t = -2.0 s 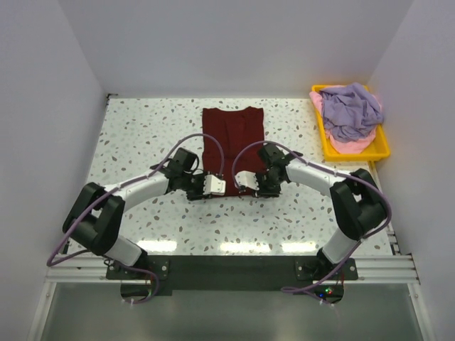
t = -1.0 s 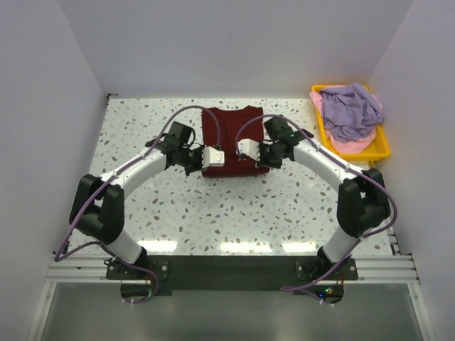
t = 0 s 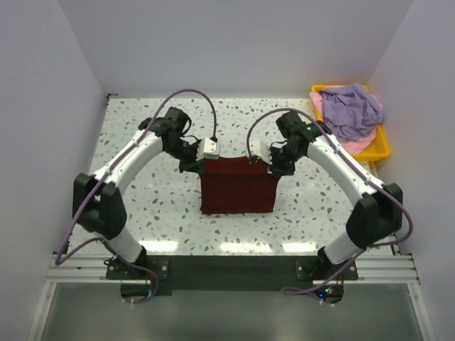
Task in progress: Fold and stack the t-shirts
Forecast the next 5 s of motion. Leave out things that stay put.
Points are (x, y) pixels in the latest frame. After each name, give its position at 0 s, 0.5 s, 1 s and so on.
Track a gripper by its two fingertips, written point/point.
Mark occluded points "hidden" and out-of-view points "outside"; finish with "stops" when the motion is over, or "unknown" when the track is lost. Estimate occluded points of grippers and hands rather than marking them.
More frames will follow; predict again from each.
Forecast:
dark red t-shirt: (238, 185) (235, 187) (238, 209) (235, 220) (235, 220) (235, 220) (235, 220) (235, 220) (235, 219) (235, 217) (236, 212)
robot's left gripper: (204, 173)/(204, 173) (206, 167)/(206, 167) (203, 200)/(203, 203) (218, 188)/(216, 198) (234, 192)/(234, 201) (236, 200)/(236, 204) (236, 204)/(236, 204) (238, 203)/(238, 203) (237, 204)/(237, 204) (236, 193)/(236, 193) (237, 182)/(237, 182)
robot's right gripper: (275, 176)/(275, 176) (265, 172)/(265, 172) (269, 204)/(269, 200) (256, 190)/(258, 187) (248, 175)/(249, 175) (248, 173)/(248, 173) (248, 174)/(249, 174) (245, 178)/(245, 178) (237, 199)/(237, 199) (239, 203)/(239, 203) (240, 204)/(240, 204)

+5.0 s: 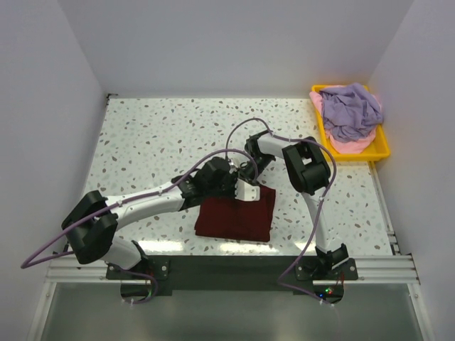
robot's left gripper: (237, 183)/(237, 183) (245, 180)/(245, 180) (243, 176)/(243, 176) (233, 178)/(233, 195) (208, 169)/(212, 185) (218, 160)/(222, 172) (219, 166)/(223, 176) (223, 173)/(224, 178) (222, 175)/(222, 175) (220, 173)/(220, 173) (218, 176)/(218, 176)
robot's right gripper: (240, 204)/(240, 204) (240, 204)/(240, 204) (241, 204)/(241, 204) (239, 193)/(240, 192) (245, 171)/(248, 165) (267, 180)/(272, 172) (270, 192)/(273, 186) (269, 195)/(272, 190) (269, 193)/(273, 187) (269, 192)/(272, 187) (271, 192)/(271, 192)

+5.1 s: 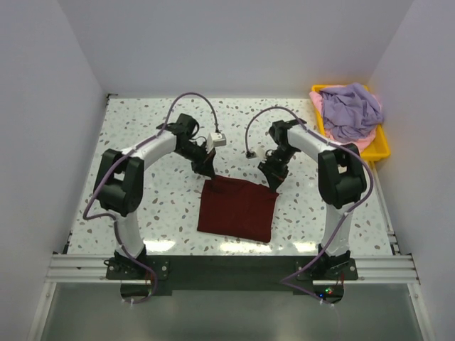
dark red t-shirt: (237, 209) (235, 204) (229, 199) (227, 198) (227, 199) (224, 197) (224, 191) (225, 186) stops
robot's left gripper: (215, 176)/(215, 176) (205, 173)/(205, 173) (196, 175)/(196, 175) (195, 178)/(195, 178) (192, 169)/(192, 169) (189, 174)/(189, 174) (189, 169)/(189, 169) (185, 155)/(191, 160) (209, 186)/(216, 196) (208, 207)/(214, 204) (203, 178)/(208, 182)
robot's right gripper: (272, 191)/(272, 191) (269, 183)/(269, 183) (261, 172)/(261, 172) (252, 172)/(252, 172) (253, 178)/(253, 178) (253, 177)/(253, 177) (254, 167)/(254, 167) (255, 162)/(264, 150) (231, 192)/(242, 184) (236, 207)/(246, 209) (239, 176)/(247, 174)

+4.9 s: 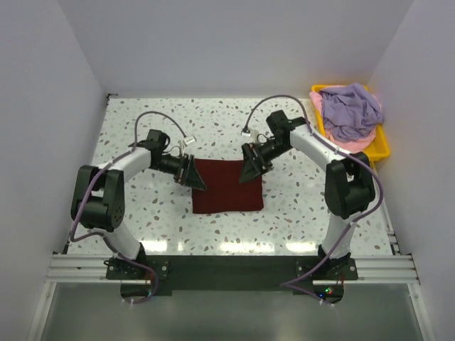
dark red t-shirt: (227, 186) (229, 184) (230, 180) (229, 179) (206, 169) (140, 148) (135, 147) (134, 146) (135, 140) (137, 130) (139, 122)
robot's left gripper: (202, 185)/(207, 188) (206, 170)/(213, 167) (192, 160)/(203, 162) (221, 168)/(240, 182) (192, 161)/(211, 170) (117, 142)/(133, 155) (117, 136)/(132, 150) (117, 160)/(136, 170) (121, 170)/(139, 177) (123, 153)/(142, 156) (133, 141)/(153, 141)
robot's right gripper: (239, 182)/(248, 180) (236, 168)/(245, 171) (244, 158)/(256, 158) (263, 142)/(282, 135) (268, 152)/(287, 145) (271, 155)/(290, 148) (271, 157)/(290, 150) (270, 157)/(288, 150) (269, 164)/(287, 157) stops

